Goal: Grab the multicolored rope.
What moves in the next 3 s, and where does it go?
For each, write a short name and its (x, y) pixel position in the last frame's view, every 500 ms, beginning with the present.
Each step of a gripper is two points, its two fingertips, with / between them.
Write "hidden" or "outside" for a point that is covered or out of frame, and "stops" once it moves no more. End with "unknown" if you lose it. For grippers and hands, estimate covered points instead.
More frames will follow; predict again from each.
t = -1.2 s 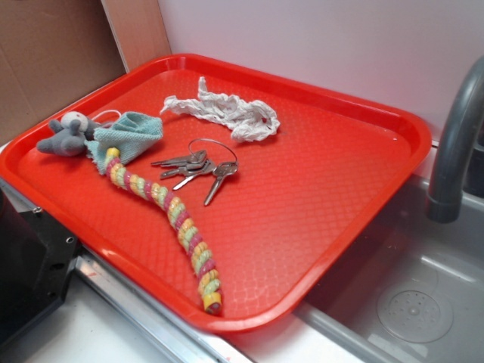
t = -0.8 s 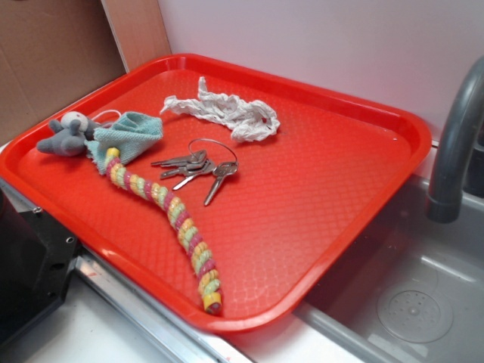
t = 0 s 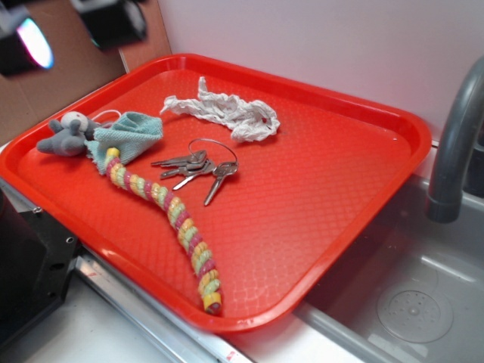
multicolored rope: (177, 215) (177, 215) (178, 215) (182, 215) (186, 213) (180, 152) (154, 46)
robot's right gripper: (53, 46)/(129, 23) (133, 133)/(209, 106) (158, 203)/(228, 185) (179, 228)/(244, 211) (193, 225)/(226, 216) (188, 153)/(217, 152) (170, 29)/(199, 30)

